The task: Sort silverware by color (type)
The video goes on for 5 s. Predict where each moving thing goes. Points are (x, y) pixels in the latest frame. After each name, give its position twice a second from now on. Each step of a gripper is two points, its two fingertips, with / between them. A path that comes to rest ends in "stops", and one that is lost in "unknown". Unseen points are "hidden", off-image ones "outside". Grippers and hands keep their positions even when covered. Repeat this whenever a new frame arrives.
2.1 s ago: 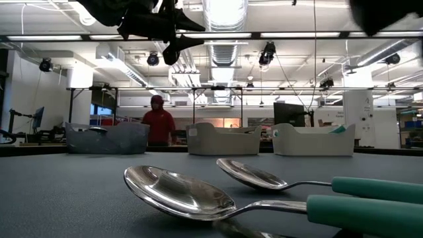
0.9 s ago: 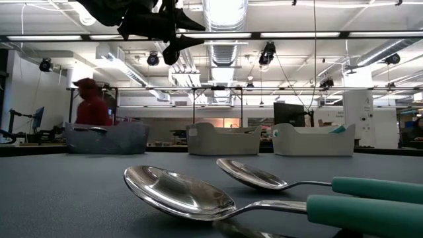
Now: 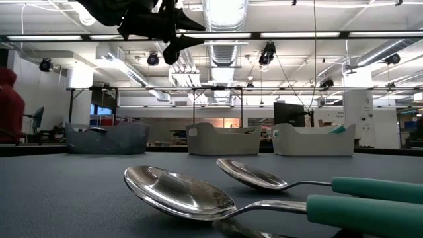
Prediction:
silver spoon: hidden hidden hidden (314, 129) (276, 115) (242, 99) (231, 84) (229, 80) (227, 73) (226, 69) (212, 83)
robot's left gripper: (203, 40)/(204, 30) (203, 40)/(204, 30) (210, 46)/(208, 34) (201, 32)/(195, 16) (211, 69)/(210, 64) (216, 62)/(218, 56) (216, 60)/(219, 54) (218, 51)/(221, 45) (219, 46)/(221, 43) (219, 44)/(219, 44) (213, 55)/(213, 55)
robot's right gripper: outside outside (373, 127)/(373, 127) (311, 131)/(311, 131) (251, 109)/(251, 109) (238, 98)/(238, 98) (231, 85)/(232, 85) (227, 78)/(228, 78) (225, 72)/(225, 72) (223, 67)/(224, 66) (220, 67)/(223, 67)

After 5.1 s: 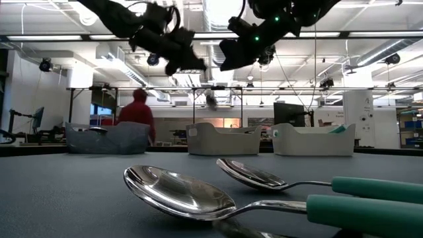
silver spoon: (209, 87) (163, 97) (118, 108) hidden hidden hidden hidden hidden hidden hidden hidden
beige plastic bin: (223, 139) (218, 140) (213, 140) stops
robot's left gripper: (207, 65)/(207, 65) (164, 79)/(164, 79) (131, 90)/(131, 90) (113, 105)/(114, 105) (139, 98)/(140, 94) (162, 74)/(160, 67) (170, 73)/(169, 66) (188, 61)/(188, 54) (189, 60)/(189, 53) (189, 65)/(190, 58) (190, 64)/(191, 58)
robot's right gripper: (221, 70)/(225, 69) (248, 87)/(251, 86) (249, 89)/(252, 88) (271, 99)/(274, 100) (326, 91)/(330, 93) outside outside outside outside outside (378, 86)/(376, 86)

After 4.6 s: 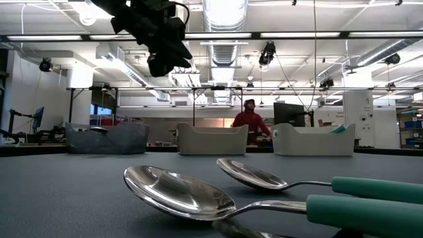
green-handled fork: hidden (325, 82) (314, 95) (307, 112) hidden hidden hidden hidden hidden hidden hidden
robot's left gripper: (189, 65)/(190, 58) (191, 64)/(192, 57) (194, 61)/(195, 55) (193, 62)/(194, 56) (182, 64)/(182, 56) (195, 54)/(193, 41) (252, 47)/(250, 30) (258, 83)/(255, 70) (316, 126)/(320, 116) (330, 170)/(334, 168) (284, 196)/(288, 198)
robot's right gripper: outside (350, 82)/(349, 82) (320, 99)/(320, 98) (310, 117)/(311, 114) (312, 115)/(316, 113) (314, 107)/(315, 108) (349, 100)/(347, 102) (388, 90)/(384, 93) (405, 86)/(401, 89) (414, 85)/(409, 89) (418, 85)/(413, 88)

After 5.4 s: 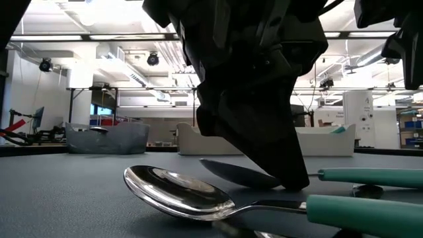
green-handled spoon: (313, 176) (309, 118) (272, 93) (260, 89) (261, 87) (261, 85) (267, 92) (280, 105) (294, 103) (308, 101) (315, 100)
robot's left gripper: (287, 194)/(288, 194) (289, 126)/(289, 126) (268, 97)/(268, 97) (254, 91)/(254, 91) (254, 90)/(254, 90) (257, 87)/(258, 87) (258, 88)/(258, 87) (262, 81)/(263, 80) (255, 78)/(256, 77) (252, 81)/(253, 80) (250, 81)/(252, 81)
robot's right gripper: (418, 85)/(413, 88) (398, 95)/(394, 97) (336, 114)/(337, 118) (279, 75)/(283, 81) (271, 81)/(280, 90) (264, 81)/(273, 91) (265, 81)/(266, 83) (280, 97)/(282, 98) (289, 91)/(290, 91) (305, 91)/(306, 91) (313, 101)/(314, 100)

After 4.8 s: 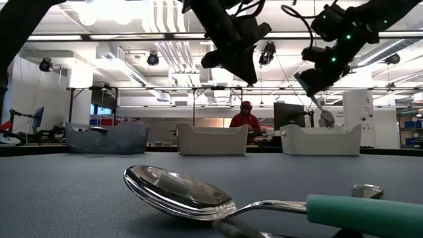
robot's left gripper: (251, 81)/(252, 81) (249, 83)/(250, 82) (236, 91)/(237, 90) (224, 92)/(225, 92) (207, 95)/(208, 95) (204, 92)/(204, 91) (204, 91)/(204, 90) (206, 90)/(206, 90) (207, 90)/(207, 90) (230, 87)/(231, 87) (248, 53)/(250, 52)
robot's right gripper: (308, 94)/(309, 94) (313, 111)/(315, 109) (341, 101)/(347, 99) (382, 103)/(388, 103) outside outside outside outside outside outside (364, 106)/(365, 106)

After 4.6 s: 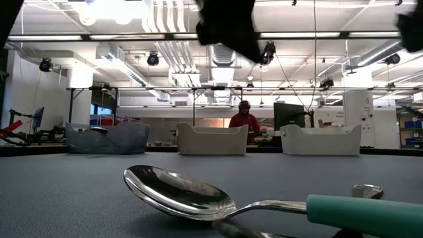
silver spoon: hidden hidden (312, 89) (226, 46) (207, 53) (188, 60) (175, 59) (163, 55) (152, 54) (151, 52) (149, 50)
robot's left gripper: (252, 67)/(253, 66) (236, 52)/(237, 52) (148, 36)/(149, 35) (151, 37)/(152, 35) (148, 56)/(148, 55) (146, 68)/(146, 68) (150, 71)/(152, 69) (149, 74)/(153, 72) (149, 72)/(152, 70) (149, 64)/(153, 62) (155, 55)/(156, 55)
robot's right gripper: outside (350, 101)/(350, 101) (320, 105)/(320, 105) (219, 40)/(219, 40) (186, 53)/(186, 53) (177, 58)/(177, 58) (174, 53)/(174, 53) (164, 52)/(164, 52) (151, 49)/(151, 50) (148, 45)/(148, 45) (148, 45)/(148, 45)

